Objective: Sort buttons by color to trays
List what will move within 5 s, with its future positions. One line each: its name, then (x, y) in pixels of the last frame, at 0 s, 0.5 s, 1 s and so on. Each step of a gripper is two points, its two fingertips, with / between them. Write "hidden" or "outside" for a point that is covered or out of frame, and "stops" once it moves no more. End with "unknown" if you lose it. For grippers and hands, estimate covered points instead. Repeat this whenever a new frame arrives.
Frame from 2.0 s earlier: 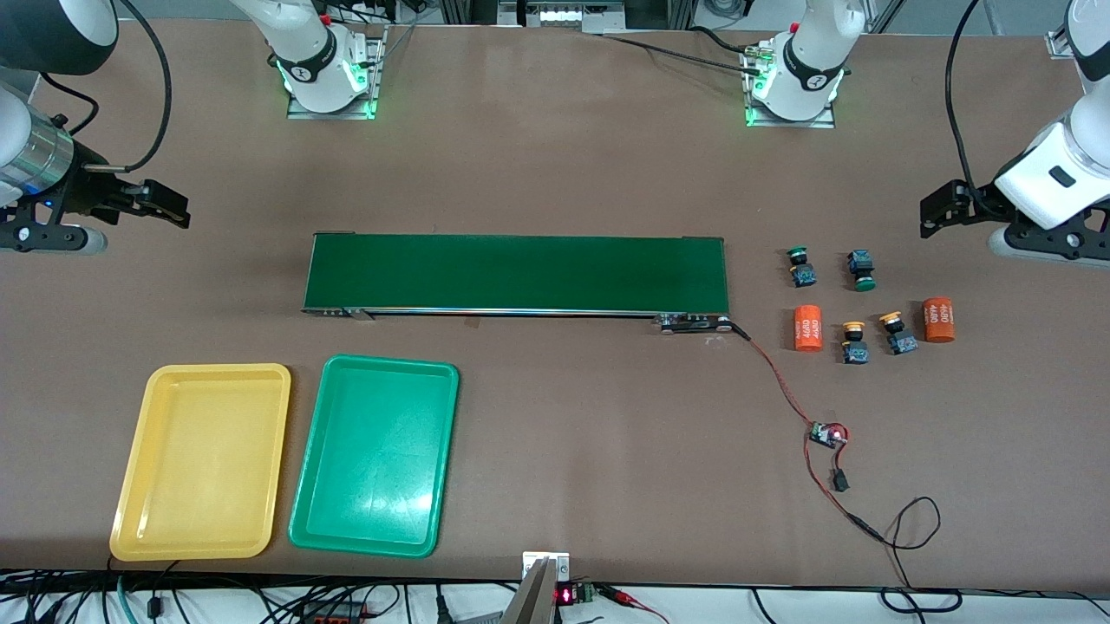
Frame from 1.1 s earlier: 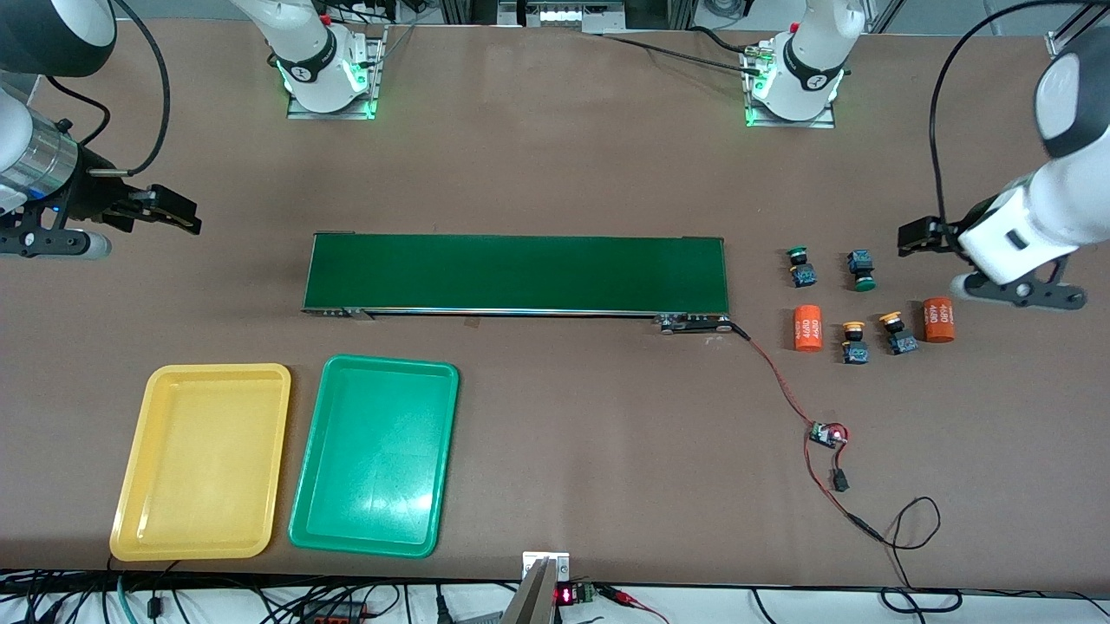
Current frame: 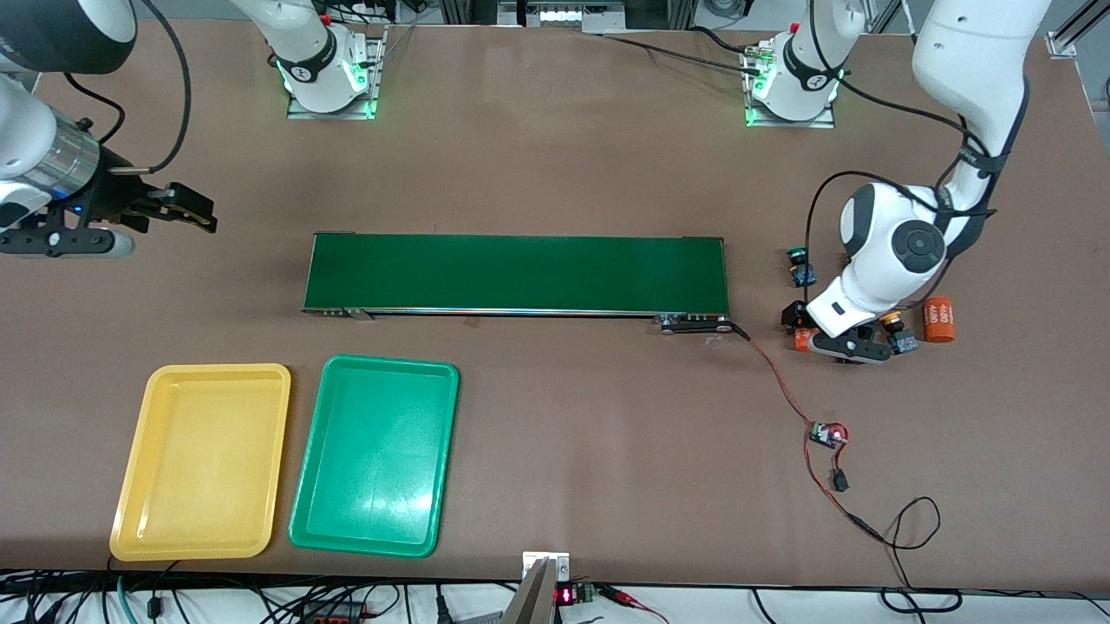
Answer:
orange cylinder: (808, 328) (807, 323) (787, 313) (710, 289) (663, 279) (654, 272) (645, 264) (635, 265) (624, 267) (613, 267) (602, 267)
robot's left gripper: (790, 331)/(836, 340) (796, 321)/(819, 325) (786, 294)/(806, 312) (704, 271)/(709, 296) (666, 271)/(666, 295) (679, 258)/(683, 305) (742, 279)/(783, 314) (835, 334)/(890, 350) (830, 337)/(876, 339) (816, 350)/(859, 353) (828, 351)/(873, 352)
robot's right gripper: (148, 227)/(211, 227) (179, 229)/(242, 225) (180, 230)/(244, 225) (183, 230)/(246, 224) stops

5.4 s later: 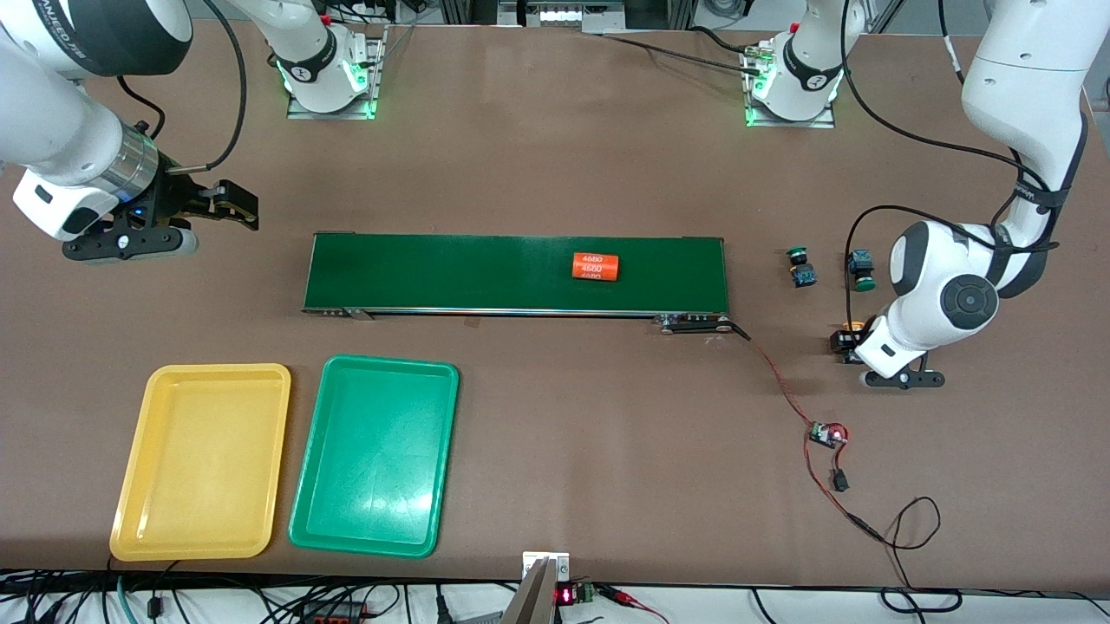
orange cylinder: (595, 267) (584, 266) (574, 265) (564, 265) (554, 265) (543, 265) (532, 265) (521, 265) (509, 265) (501, 265) (491, 265)
yellow-capped push button: (855, 343) (841, 334) hidden hidden (661, 277) (655, 277) (644, 276) (634, 276) (622, 276) (612, 276) (602, 276)
yellow-capped push button: hidden (898, 333) (898, 333) (898, 333) (898, 333) (898, 333) (898, 333) (897, 333) (891, 335) (871, 330) (810, 310)
robot's left gripper: (838, 348)/(872, 348) (836, 346)/(856, 347) (755, 305)/(777, 307) (671, 281)/(691, 281) (656, 288)/(689, 284) (731, 309)/(783, 297) (848, 340)/(897, 322) (882, 349)/(928, 336) (877, 342)/(907, 335) (874, 343)/(895, 339) (776, 313)/(799, 316)
robot's right gripper: (190, 231)/(253, 225) (187, 231)/(250, 225) (170, 212)/(235, 206) (173, 218)/(237, 213) (177, 220)/(241, 214) (241, 243)/(302, 237) (331, 262)/(389, 257) (354, 275)/(410, 271) (329, 258)/(383, 257) (309, 221)/(363, 220) (352, 207)/(406, 207)

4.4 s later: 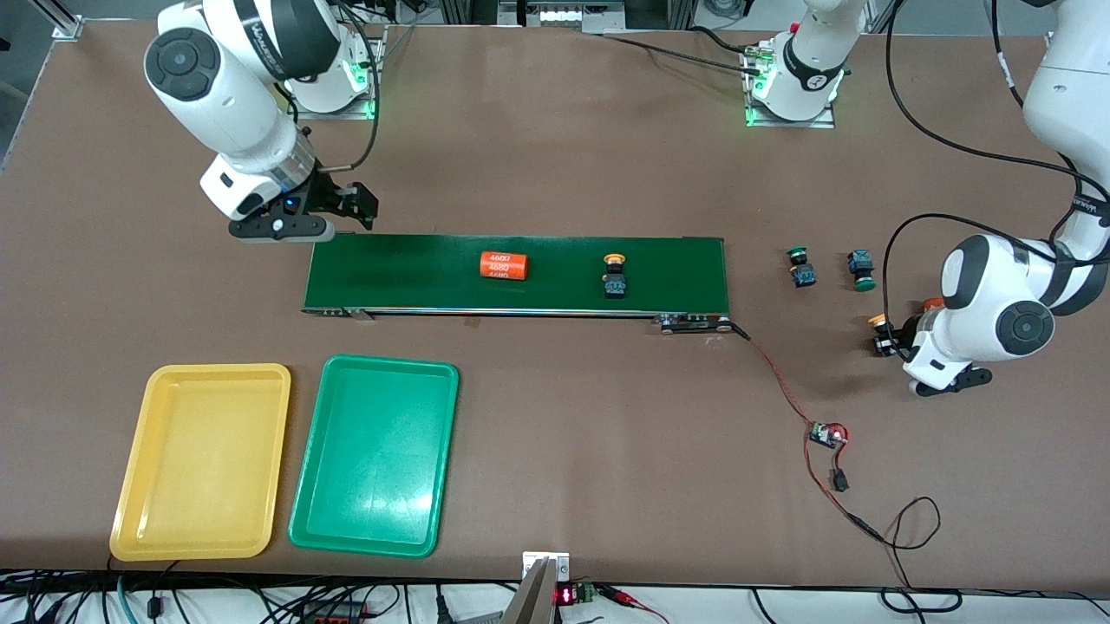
orange cylinder: (503, 265) (493, 265) (483, 265) (472, 265) (462, 265) (452, 265) (441, 265) (430, 264) (419, 264) (409, 263) (399, 263)
yellow-capped push button: (614, 276) (604, 276) (594, 276) (583, 276) (573, 276) (563, 276) (552, 276) (541, 276) (530, 276) (519, 276) (509, 276)
yellow-capped push button: (885, 335) (812, 311) hidden hidden (657, 278) (656, 277) (650, 278) (640, 278) (630, 279) (620, 279) (610, 279)
robot's left gripper: (877, 341)/(896, 337) (804, 321)/(828, 322) (682, 292)/(704, 295) (660, 285)/(681, 287) (659, 285)/(680, 286) (646, 283)/(689, 286) (672, 286)/(726, 285) (821, 326)/(872, 313) (905, 321)/(959, 322) (927, 321)/(975, 328) (922, 326)/(946, 331)
robot's right gripper: (311, 226)/(366, 225) (342, 207)/(396, 206) (395, 218)/(445, 221) (426, 228)/(474, 234) (436, 233)/(484, 238) (447, 237)/(494, 242) (459, 245)/(506, 249) (462, 266)/(511, 264) (471, 272)/(520, 270) stops

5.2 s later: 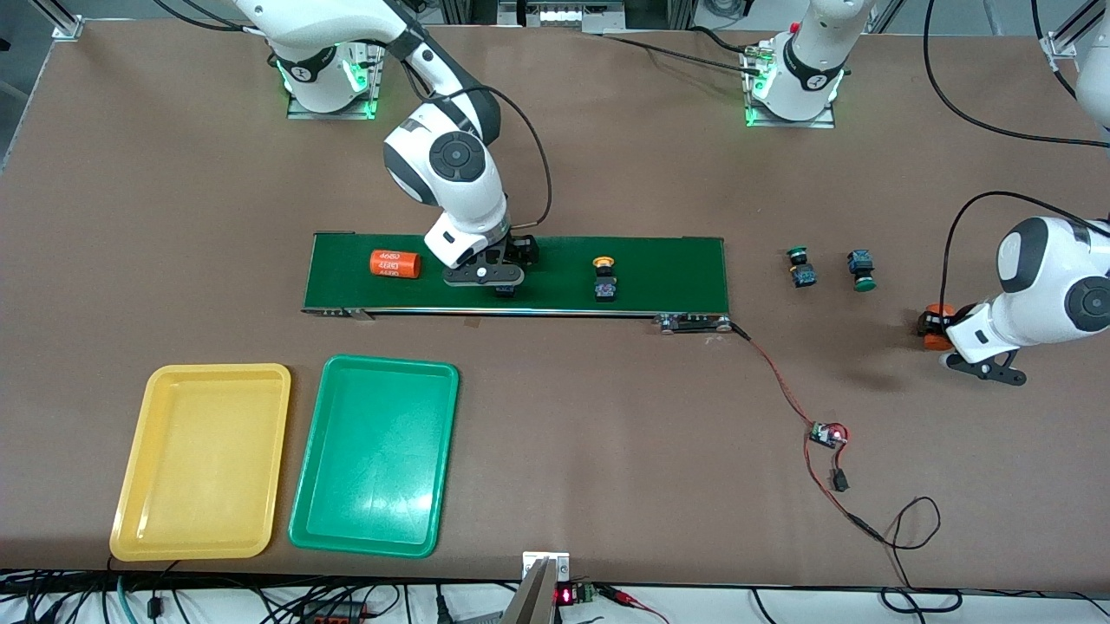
orange cylinder: (395, 263) (385, 263) (374, 263) (364, 263) (355, 262) (344, 262) (333, 262) (322, 262) (311, 262) (299, 263) (300, 254)
orange cylinder: (938, 326) (904, 328) (855, 322) (795, 313) (705, 291) (650, 277) (631, 266) (622, 261) (614, 271) (603, 274) (592, 272)
yellow-capped push button: (505, 276) (492, 276) (475, 281) (352, 321) (241, 365) (199, 395) (194, 427) (205, 433) stops
yellow-capped push button: (605, 279) (596, 279) (585, 279) (575, 279) (565, 279) (553, 279) (542, 277) (532, 277) (522, 277) (511, 277) (500, 277)
robot's left gripper: (922, 331)/(946, 337) (885, 321)/(909, 334) (841, 313)/(860, 334) (792, 304)/(804, 328) (692, 279)/(696, 304) (646, 265)/(646, 295) (654, 262)/(655, 308) (722, 283)/(758, 321) (748, 299)/(802, 307) (803, 294)/(855, 295) (783, 268)/(828, 270)
robot's right gripper: (476, 268)/(522, 268) (479, 280)/(502, 280) (472, 287)/(492, 287) (345, 336)/(369, 335) (218, 387)/(244, 383) (181, 415)/(207, 410) (183, 436)/(207, 431) (160, 443)/(213, 432) (205, 389)/(263, 384) (296, 328)/(350, 328) (374, 288)/(426, 294)

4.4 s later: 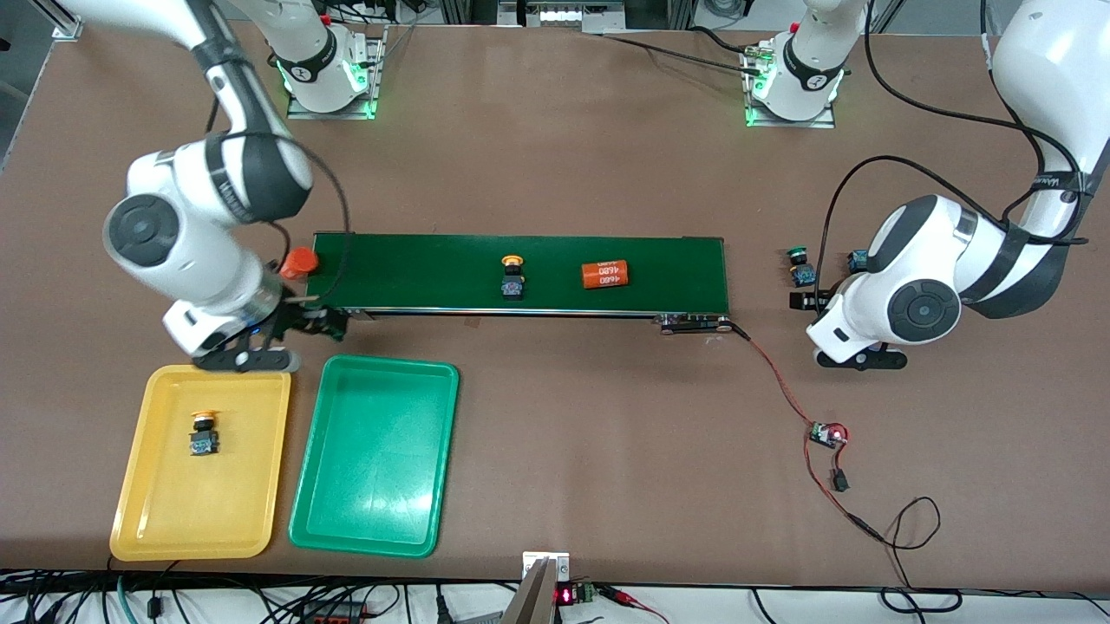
orange cylinder: (298, 265) (300, 255) (301, 246) (302, 239) (302, 239) (302, 239) (302, 239) (302, 239) hidden hidden hidden
orange cylinder: (605, 274) (594, 272) (583, 270) (572, 268) (561, 268) (550, 267) (539, 267) (528, 267) (517, 267) (506, 267) (495, 267)
yellow-capped push button: (513, 277) (502, 277) (491, 277) (480, 277) (469, 277) (458, 277) (446, 274) (434, 273) (405, 284) (366, 303) (317, 345)
green-capped push button: (801, 267) (799, 267) (797, 267) (774, 268) (713, 273) (669, 275) (666, 274) (657, 274) (646, 274) (634, 274) (624, 273)
robot's left gripper: (803, 299)/(856, 300) (786, 271)/(832, 272) (781, 271)/(822, 271) (782, 273)/(801, 272) (733, 276)/(754, 278) (665, 277)/(691, 278) (670, 288)/(720, 286) (780, 290)/(833, 284) (835, 278)/(885, 275) (849, 273)/(891, 269) (843, 271)/(870, 271)
robot's right gripper: (280, 339)/(334, 339) (363, 291)/(416, 296) (396, 279)/(446, 287) (416, 260)/(465, 267) (416, 259)/(464, 265) (420, 260)/(467, 265) (420, 274)/(467, 276) (408, 279)/(450, 279) (408, 286)/(429, 287) (348, 327)/(372, 327) (253, 381)/(278, 378)

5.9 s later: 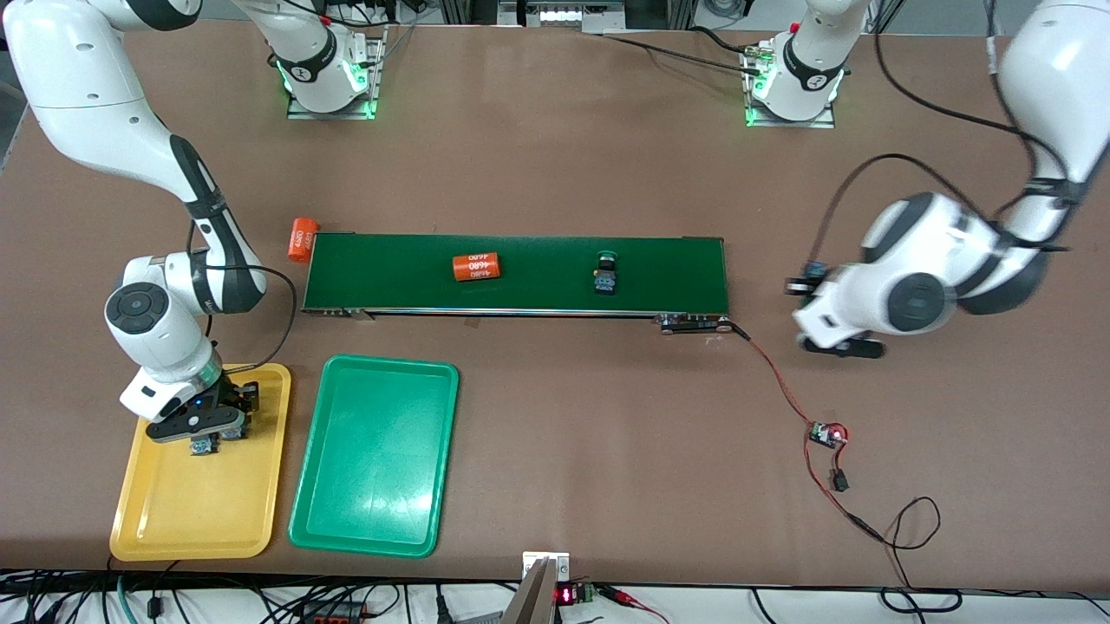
orange cylinder: (475, 267) (464, 267) (454, 267) (443, 265) (433, 265) (423, 265) (412, 265) (401, 265) (391, 265) (380, 265) (371, 265)
green-capped push button: (605, 272) (594, 272) (583, 272) (572, 272) (562, 272) (550, 272) (540, 272) (530, 272) (519, 272) (508, 272) (499, 272)
green-capped push button: (815, 281) (690, 279) (676, 277) (674, 272) (663, 274) (653, 274) (642, 274) (632, 274) (621, 274) (611, 274) (604, 274)
robot's left gripper: (798, 285)/(819, 287) (701, 275)/(722, 278) (669, 274)/(698, 276) (672, 280)/(723, 280) (763, 303)/(821, 305) (878, 308)/(938, 322) (956, 273)/(1018, 273) (954, 245)/(1025, 250) (916, 219)/(986, 225) (907, 218)/(981, 226) (912, 240)/(987, 248)
robot's right gripper: (214, 426)/(245, 420) (192, 423)/(248, 414) (250, 358)/(303, 356) (302, 285)/(356, 287) (369, 253)/(421, 257) (425, 249)/(474, 252) (436, 251)/(485, 257) (444, 254)/(491, 263) (442, 260)/(490, 267) stops

